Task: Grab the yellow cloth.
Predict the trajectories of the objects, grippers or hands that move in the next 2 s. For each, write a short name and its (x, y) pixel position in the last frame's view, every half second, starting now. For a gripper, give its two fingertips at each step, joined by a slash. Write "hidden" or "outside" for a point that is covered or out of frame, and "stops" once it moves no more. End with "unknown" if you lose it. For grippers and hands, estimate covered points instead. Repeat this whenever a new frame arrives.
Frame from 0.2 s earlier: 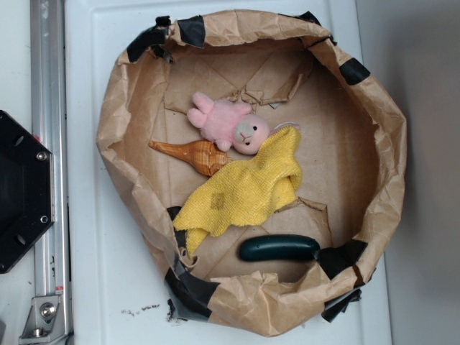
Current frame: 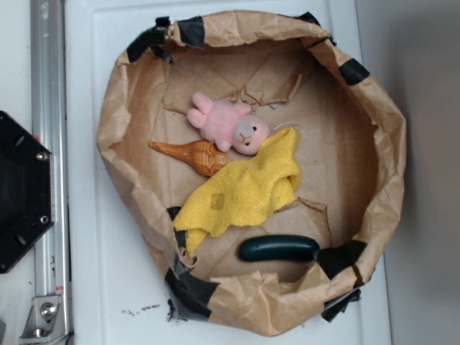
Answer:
dark green cucumber: (279, 248) (279, 248) (279, 248) (289, 224) (321, 154)
black robot gripper: outside outside (258, 121)/(249, 180) (274, 153)/(264, 206) (266, 169)/(259, 219)

